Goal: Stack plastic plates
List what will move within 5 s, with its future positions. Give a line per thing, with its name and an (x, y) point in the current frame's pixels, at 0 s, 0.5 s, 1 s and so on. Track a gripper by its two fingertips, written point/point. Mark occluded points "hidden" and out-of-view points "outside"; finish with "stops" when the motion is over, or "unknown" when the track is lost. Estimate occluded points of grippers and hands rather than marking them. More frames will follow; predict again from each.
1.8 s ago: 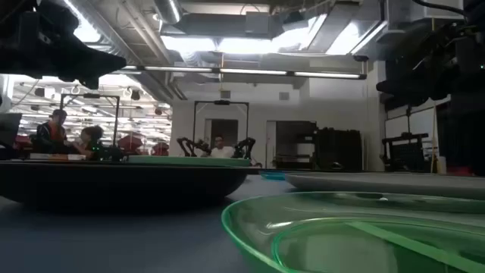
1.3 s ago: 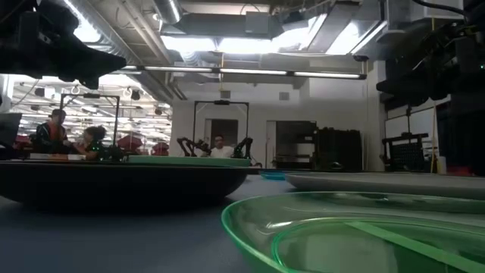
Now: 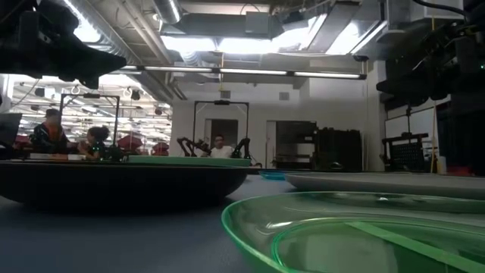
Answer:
robot's left gripper: (127, 62)/(127, 62) (131, 54)/(131, 53) (131, 62)/(131, 53) (131, 62)/(132, 53) (138, 66)/(138, 57) (152, 64)/(153, 56) (198, 61)/(202, 56) (244, 92)/(250, 91) (208, 138)/(212, 141) (191, 149)/(193, 153) (184, 160)/(186, 164)

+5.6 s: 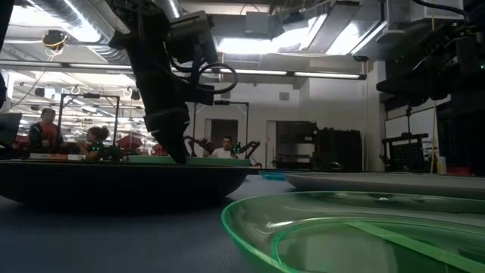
opaque green plate: (188, 164) (176, 162) (182, 160) (236, 126) (296, 96) (341, 95) (378, 122) (394, 150) (397, 161) (397, 169) (397, 168)
robot's left gripper: (184, 164)/(184, 164) (188, 163)/(188, 163) (198, 157)/(198, 157) (247, 112)/(247, 112) (295, 66)/(295, 65) (339, 56)/(339, 56) (353, 84)/(354, 81) (352, 87)/(353, 83) (350, 90)/(352, 85) (340, 99)/(342, 95) (284, 100)/(286, 95)

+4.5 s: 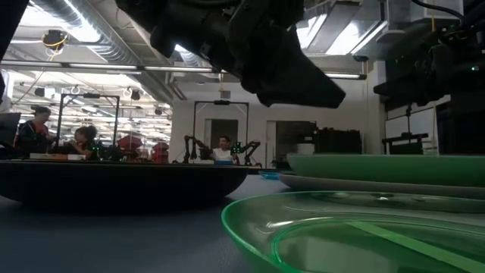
black plate: (115, 185) (115, 185) (115, 185) (115, 185) (115, 185) (122, 186) (131, 186) (140, 187) (132, 183) (188, 36) (294, 17)
robot's left gripper: (338, 101)/(340, 97) (278, 102)/(280, 96) (193, 130)/(195, 127) (150, 151)/(150, 149) (139, 161)/(140, 158) (138, 168)/(139, 166) (144, 180)/(145, 179) (160, 175)/(160, 174) (156, 165)/(156, 165) (191, 99)/(191, 99) (264, 56)/(264, 56)

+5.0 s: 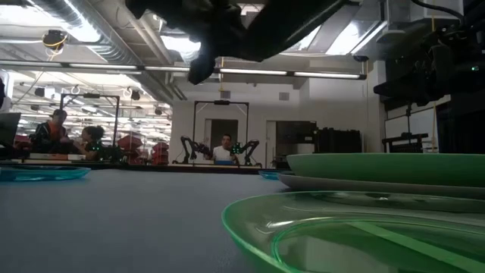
black plate: (294, 17) (335, 24) (390, 44) (391, 73) (393, 101) (394, 128) (394, 143) hidden hidden hidden hidden
robot's left gripper: (264, 56)/(264, 56) (295, 64)/(296, 64) (320, 91)/(320, 91) (318, 134)/(319, 134) (312, 142)/(312, 141) (311, 152)/(311, 152) (308, 156)/(314, 151) (309, 153)/(315, 148) (316, 122)/(321, 115) (275, 87)/(278, 80) (146, 89)/(143, 82)

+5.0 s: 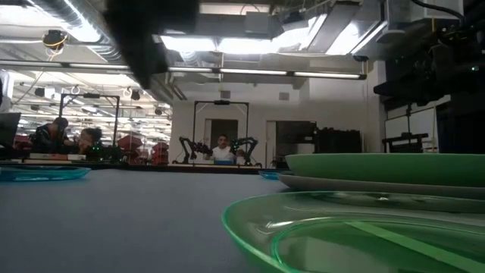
beige plate: hidden hidden hidden hidden hidden hidden (71, 150) (192, 87) (295, 39) (342, 51) (376, 85)
robot's left gripper: (146, 89)/(143, 82) (58, 94)/(48, 88) (7, 138)/outside outside outside outside (64, 157)/(63, 156) (169, 100)/(169, 100) (242, 80)/(242, 80) (286, 97)/(286, 97) (311, 138)/(311, 138)

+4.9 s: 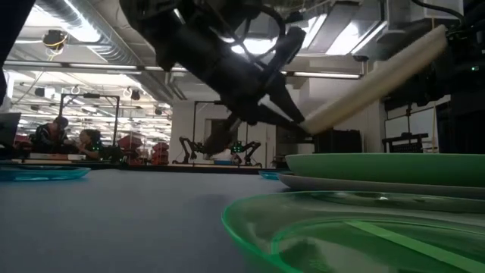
beige plate: (375, 82) (379, 97) (382, 108) (385, 117) (371, 146) hidden hidden hidden hidden hidden hidden
robot's left gripper: (310, 132)/(310, 132) (308, 145)/(308, 144) (305, 148)/(307, 146) (305, 148)/(307, 146) (302, 151)/(310, 142) (305, 150)/(313, 141) (306, 143)/(313, 135) (304, 93)/(309, 85) (283, 70)/(286, 63) (274, 83)/(277, 78) (273, 84)/(276, 79)
robot's right gripper: (376, 91)/(376, 91) (376, 91)/(376, 91) (376, 91)/(376, 91) (376, 91)/(376, 91) (376, 91)/(376, 91) (376, 91)/(376, 91) (376, 91)/(376, 91) (376, 91)/(376, 91) (375, 84)/(375, 84) (375, 65)/(376, 73) (375, 64)/(379, 70)

